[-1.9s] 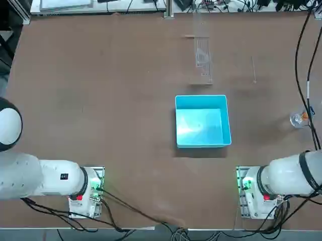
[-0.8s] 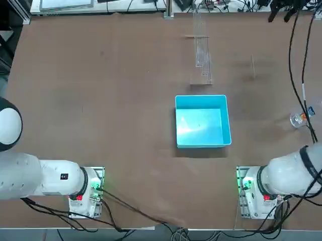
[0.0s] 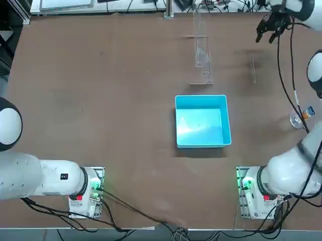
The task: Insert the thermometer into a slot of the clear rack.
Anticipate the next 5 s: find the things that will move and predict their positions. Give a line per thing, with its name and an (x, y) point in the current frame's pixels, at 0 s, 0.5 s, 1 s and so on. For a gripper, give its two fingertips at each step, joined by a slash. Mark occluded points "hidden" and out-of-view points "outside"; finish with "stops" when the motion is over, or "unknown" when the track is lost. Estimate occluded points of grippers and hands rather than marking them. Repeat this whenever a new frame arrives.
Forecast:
thin glass thermometer: (254, 69) (254, 69) (254, 69) (254, 69) (254, 69) (254, 69) (254, 69) (253, 68) (249, 58) (240, 47) (230, 40)
right gripper: (257, 42)/(271, 43) (251, 50)/(263, 52) (248, 58)/(260, 60) (247, 63)/(258, 65) (248, 66)/(257, 67) (249, 67)/(255, 68) (250, 67)/(254, 68) (249, 66)/(253, 68) (245, 55)/(250, 56) (236, 43)/(240, 45) (226, 37)/(231, 38)

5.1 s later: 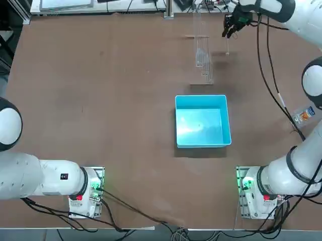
thin glass thermometer: (227, 40) (218, 41) (212, 42) (209, 43) (207, 45) (206, 47) (205, 48) stops
right gripper: (223, 36)/(228, 38) (215, 38)/(219, 40) (209, 38)/(214, 40) (207, 39)/(211, 41) (205, 41)/(210, 44) (204, 43)/(208, 45) (203, 44)/(207, 46) (202, 43)/(210, 46) (208, 35)/(220, 39) (231, 22)/(245, 26) (256, 11)/(271, 14)

